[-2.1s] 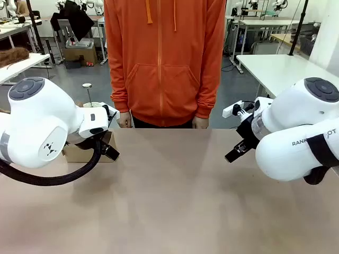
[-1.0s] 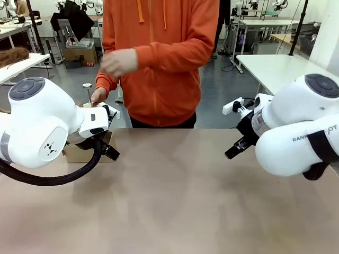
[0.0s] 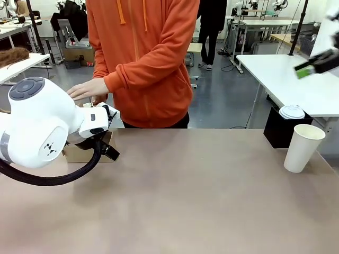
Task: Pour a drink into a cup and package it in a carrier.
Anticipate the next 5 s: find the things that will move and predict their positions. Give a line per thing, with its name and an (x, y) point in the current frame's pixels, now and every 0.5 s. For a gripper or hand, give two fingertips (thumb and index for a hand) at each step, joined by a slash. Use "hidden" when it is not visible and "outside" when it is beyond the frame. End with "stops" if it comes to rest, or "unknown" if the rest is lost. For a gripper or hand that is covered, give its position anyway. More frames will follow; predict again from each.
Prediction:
glass French press: (97, 122) (97, 122) (97, 122) (108, 115) (120, 108) (130, 95) (129, 94) (129, 99) (131, 102) (135, 93) (143, 82)
hand on the left: (93, 102)/(94, 107) (93, 103)/(94, 107) (94, 105)/(94, 110) (108, 99)/(106, 104) (121, 94)/(118, 99) (132, 78)/(129, 84) (128, 77)/(125, 83) (126, 80)/(123, 86) (128, 83)/(125, 89) (133, 74)/(130, 79) (139, 63)/(137, 69)
hand on the right: (79, 96)/(67, 95) (81, 100)/(70, 98) (86, 104)/(76, 103) (98, 97)/(89, 96) (110, 90)/(101, 89) (123, 75)/(113, 73) (125, 72)/(115, 71) (124, 76)/(114, 75) (127, 79)/(117, 79) (131, 71)/(122, 69) (141, 58)/(132, 56)
robot's right gripper: (297, 73)/(299, 77) (332, 105)/(338, 114) (328, 112)/(335, 121) (331, 113)/(337, 123) (336, 127)/(338, 140) (325, 136)/(328, 150) (314, 140)/(317, 153) (305, 143)/(308, 155) (295, 143)/(299, 155) (290, 143)/(294, 154) (288, 142)/(291, 151)

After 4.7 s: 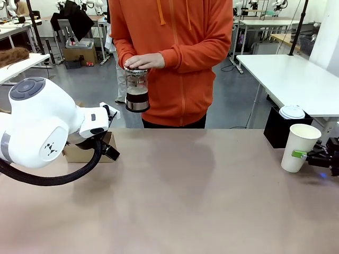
glass French press: (137, 90) (146, 77) (156, 63) (165, 62) (177, 72) (193, 84) (200, 92) (202, 92) stops
tall white paper cup: (299, 148) (296, 143) (293, 138) (240, 117) (220, 117) (220, 121) stops
hand on the left: (135, 70)/(132, 76) (142, 58)/(140, 65) (149, 46)/(147, 53) (157, 42)/(156, 51) (171, 50)/(168, 60) (191, 63)/(188, 72) (204, 71)/(199, 79) (209, 71)/(205, 78) (213, 70)/(210, 78) (217, 69)/(213, 77) (214, 70)/(210, 79)
hand on the right: (133, 67)/(124, 66) (147, 52)/(137, 49) (160, 37)/(150, 33) (172, 36)/(163, 30) (177, 38)/(181, 44) (193, 52)/(203, 59) (203, 63)/(217, 75) (209, 68)/(224, 80) (213, 71)/(228, 84) (216, 73)/(230, 86) (213, 71)/(227, 84)
robot's right gripper: (288, 142)/(292, 152) (288, 142)/(291, 151) (281, 132)/(284, 141) (234, 114)/(232, 120) (215, 114)/(211, 119) (215, 117)/(211, 122) stops

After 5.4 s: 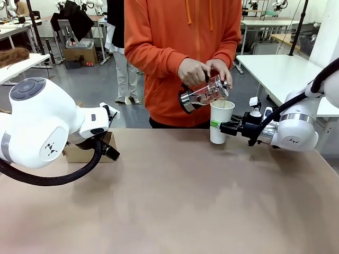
glass French press: (203, 94) (190, 97) (133, 106) (100, 120) (97, 122) stops
white plastic lid: hidden hidden hidden hidden hidden hidden hidden hidden hidden (251, 59) (222, 103)
hand on the left: (209, 71)/(204, 80) (182, 72)/(179, 86) (132, 84)/(127, 91) (106, 101)/(103, 107) (105, 102)/(106, 108) (125, 117)/(124, 123) (147, 125)/(145, 131) (163, 123)/(163, 128) (183, 119)/(185, 128) (206, 119)/(209, 135) (210, 113)/(213, 138)
hand on the right: (208, 67)/(222, 80) (184, 68)/(189, 73) (137, 85)/(128, 83) (105, 98)/(94, 98) (121, 98)/(115, 102) (176, 104)/(176, 110) (233, 108)/(236, 113) (280, 105)/(287, 110) (269, 91)/(277, 95) (241, 54)/(251, 57) (211, 99)/(216, 107)

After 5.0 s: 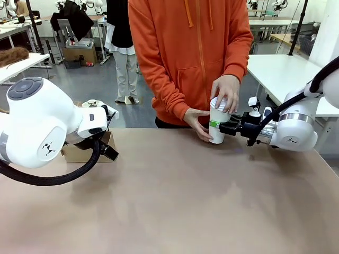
glass French press: (97, 122) (97, 122) (97, 122) (97, 122) (99, 122) (104, 120) (110, 119) hidden hidden hidden hidden
tall white paper cup: (219, 121) (219, 122) (219, 122) (219, 123) (220, 116) (223, 101) (226, 86) (227, 82) stops
white plastic lid: (222, 103) (222, 105) (223, 106) (223, 106) (224, 98) (227, 79) (229, 61) (230, 57) stops
hand on the left: (210, 113)/(213, 138) (211, 114)/(213, 139) (211, 114)/(214, 139) (190, 112)/(194, 130) (161, 108)/(165, 118) (139, 103)/(143, 112) (117, 98)/(121, 105) (153, 89)/(157, 96) (205, 79)/(208, 85) (256, 69)/(259, 74) (270, 51)/(272, 56)
hand on the right: (211, 99)/(216, 107) (211, 101)/(218, 109) (210, 102)/(220, 111) (212, 103)/(219, 110) (213, 103)/(216, 110) (211, 106)/(213, 112) (210, 108)/(209, 113) outside outside outside outside
robot's left gripper: (116, 159)/(99, 147) (116, 159)/(99, 147) (116, 159)/(99, 147) (116, 159)/(99, 147) (116, 159)/(99, 147) (116, 159)/(99, 147) (116, 158)/(99, 147) (116, 158)/(99, 147) (116, 158)/(99, 147) (116, 158)/(99, 147) (110, 137)/(89, 128)
robot's right gripper: (215, 118)/(211, 123) (216, 118)/(211, 123) (216, 118)/(211, 124) (216, 118)/(211, 124) (216, 118)/(211, 124) (216, 111)/(212, 117) (218, 81)/(215, 88) (221, 76)/(217, 83) stops

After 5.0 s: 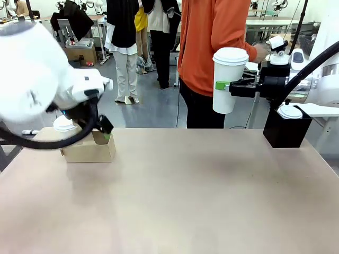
glass French press: hidden hidden (290, 55) (296, 57) (298, 59) stops
brown cardboard cup carrier: (88, 143) (88, 143) (88, 143) (88, 143) (88, 143) (88, 143) (87, 137) (109, 140) (142, 153) (166, 168) (169, 177)
white lidded paper cup: (70, 135) (70, 135) (70, 135) (70, 135) (70, 135) (70, 135) (69, 129) (89, 130) (123, 143) (149, 159) (152, 168)
hand on the left: (270, 51)/(272, 56) (273, 43)/(276, 48) (283, 45)/(284, 51) (289, 49)/(290, 54) (291, 50)/(291, 56) (291, 51)/(290, 57) (272, 63)/(270, 69) outside outside outside outside
robot's left gripper: (110, 137)/(89, 128) (93, 103)/(68, 97) (90, 105)/(65, 102) (88, 108)/(71, 106) (83, 110)/(78, 110) (81, 111)/(81, 111) (80, 107)/(80, 107) (100, 96)/(99, 96) (142, 114)/(142, 114) (166, 132)/(166, 132) (170, 145)/(169, 145)

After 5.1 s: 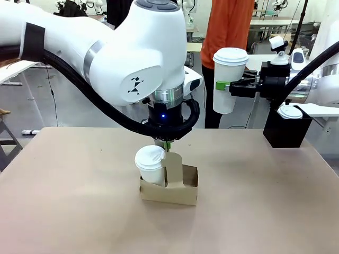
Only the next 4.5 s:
tall white paper cup: (228, 82) (228, 82) (226, 90) (221, 106) (215, 121) (209, 127) (203, 133) (196, 142) (192, 149) (189, 159)
white plastic lid: (230, 56) (230, 56) (228, 64) (224, 83) (218, 98) (212, 104) (207, 111) (200, 120) (194, 128) (190, 139)
hand on the left: outside outside outside outside (158, 89)/(158, 94) (153, 103)/(152, 107) (147, 116)/(146, 121) (140, 124)/(138, 128) (137, 124)/(135, 129) (146, 123)/(144, 129)
hand on the right: outside outside (209, 81)/(210, 85) (209, 84)/(211, 88) (210, 90)/(212, 95) (208, 98)/(210, 103) (206, 106)/(208, 112) (206, 113)/(208, 117) (204, 117)/(206, 121) (208, 119)/(210, 123)
robot's left gripper: (170, 145)/(169, 145) (175, 144)/(166, 143) (182, 135)/(163, 133) (167, 113)/(142, 107) (116, 125)/(104, 109) (116, 125)/(105, 110) (98, 136)/(91, 117) (87, 140)/(87, 119) stops
robot's right gripper: (220, 78)/(216, 85) (220, 78)/(216, 85) (218, 82)/(215, 89) (211, 107)/(216, 115) (202, 116)/(210, 126) (202, 117)/(209, 127) (190, 126)/(200, 138) (181, 138)/(192, 150) (178, 145)/(188, 157) (175, 157)/(185, 168)

